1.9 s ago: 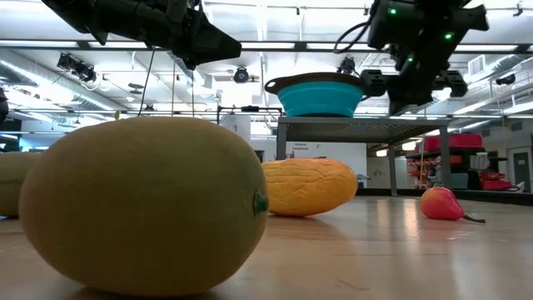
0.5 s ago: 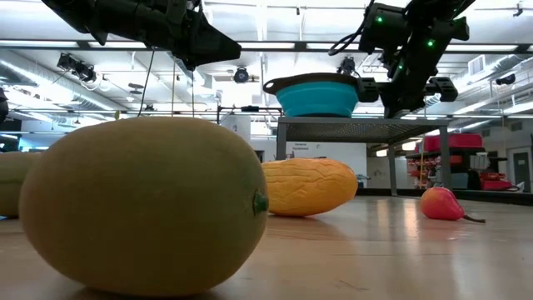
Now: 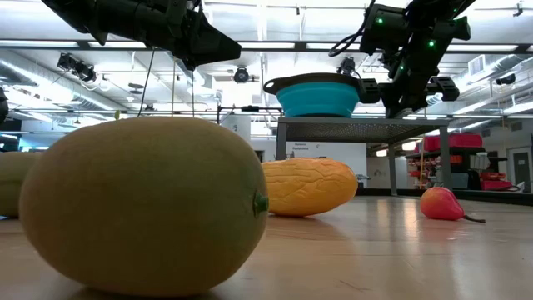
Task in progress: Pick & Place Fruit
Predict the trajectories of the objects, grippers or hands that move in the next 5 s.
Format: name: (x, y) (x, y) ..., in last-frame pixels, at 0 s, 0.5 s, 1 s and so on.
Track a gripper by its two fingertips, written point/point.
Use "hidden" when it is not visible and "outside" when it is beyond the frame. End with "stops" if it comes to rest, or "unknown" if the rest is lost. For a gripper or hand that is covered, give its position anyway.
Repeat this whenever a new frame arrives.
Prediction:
robot's right gripper: (387, 120)/(393, 120) (388, 120)/(395, 119) (388, 111)/(395, 110) (414, 100)/(420, 100) (428, 101)/(430, 100) (417, 118)/(418, 115) (409, 113)/(410, 111) (398, 114)/(399, 112) (393, 115)/(394, 113) (385, 117)/(386, 116) (396, 93)/(397, 92)

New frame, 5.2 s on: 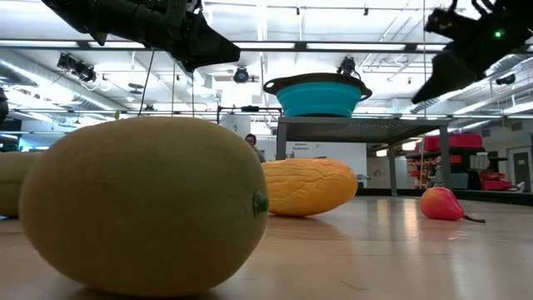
robot's right gripper: (413, 102)/(414, 101) (414, 107)/(416, 106) (400, 106)/(402, 105) (398, 107)/(400, 106) (394, 110)/(396, 109) (388, 108)/(389, 108) (388, 110)/(390, 109) (384, 77)/(386, 77) (400, 55)/(402, 55) (411, 99)/(412, 98) (403, 109)/(405, 108)

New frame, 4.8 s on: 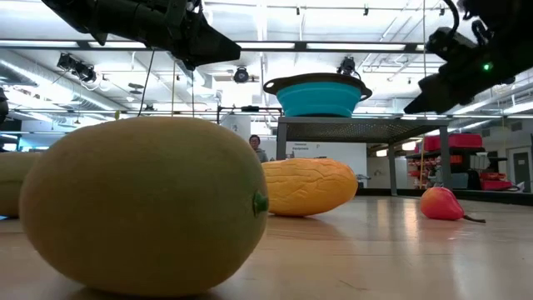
robot's left gripper: (239, 56)/(240, 51) (239, 58)/(240, 53) (239, 58)/(240, 53) (238, 60)/(239, 56) (238, 60)/(239, 55) (240, 60)/(241, 54) (237, 113)/(242, 109) (221, 138)/(233, 133) (208, 176)/(224, 174) (202, 181)/(219, 179) (190, 197)/(215, 195)
robot's right gripper: (404, 110)/(406, 109) (401, 113)/(403, 113) (391, 114)/(393, 114) (389, 107)/(390, 107) (397, 109)/(397, 110) (398, 114)/(397, 115) (386, 135)/(385, 136) (383, 131)/(381, 133) (377, 123)/(375, 125) (378, 125)/(376, 126) (381, 125)/(378, 127)

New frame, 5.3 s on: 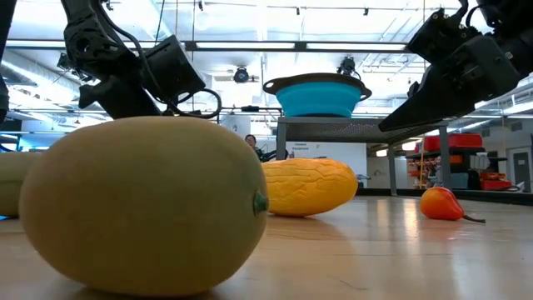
small red fruit: hidden hidden hidden hidden hidden hidden hidden (256, 94) (299, 42) hidden hidden
robot's left gripper: (189, 198)/(213, 196) (189, 199)/(210, 199) (193, 198)/(213, 197) (190, 194)/(211, 196) (181, 192)/(202, 196) (188, 190)/(199, 193) (216, 174)/(225, 176) (254, 93)/(261, 95) (295, 39)/(304, 40) (291, 53)/(304, 51) (285, 69)/(298, 66)

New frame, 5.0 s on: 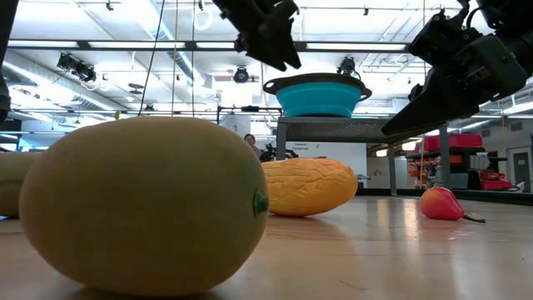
red pear: (442, 204) (442, 204) (442, 204) (442, 204) (442, 204) (441, 204) (425, 166) (371, 87) (321, 29) hidden hidden
robot's left gripper: (285, 69)/(298, 66) (257, 96)/(266, 95) (243, 122)/(254, 116) (222, 147)/(231, 144) (218, 150)/(227, 146) (218, 149)/(227, 146) (218, 149)/(227, 146) (218, 147)/(229, 143) stops
robot's right gripper: (385, 130)/(382, 132) (384, 125)/(381, 128) (412, 153)/(400, 158) (427, 186)/(406, 188) (434, 219)/(417, 215) (436, 219)/(424, 215) (419, 181)/(406, 182) (354, 76)/(357, 81) (299, 33)/(309, 33) (303, 59)/(314, 55) (307, 53)/(321, 49)

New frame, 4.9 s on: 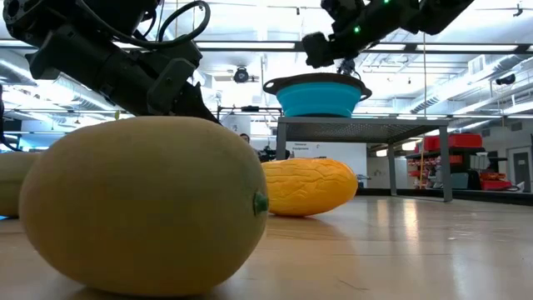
orange papaya: (302, 187) (302, 187) (302, 187) (302, 187) (302, 187) (302, 187) (297, 186) (291, 184) (285, 182) (271, 185) (273, 185)
robot's left gripper: (220, 146)/(230, 142) (220, 147)/(229, 143) (220, 147)/(229, 143) (220, 146)/(229, 143) (229, 140)/(235, 139) (233, 134)/(238, 134) (234, 133)/(240, 134) (236, 136)/(243, 136) stops
robot's right gripper: (306, 61)/(320, 57) (300, 31)/(314, 31) (308, 58)/(313, 66) (327, 79)/(327, 91) (339, 135)/(336, 144) (325, 114)/(319, 130) (315, 123)/(308, 139) (304, 134)/(302, 147) (297, 174)/(297, 175) (285, 174)/(288, 177) (283, 168)/(284, 170)

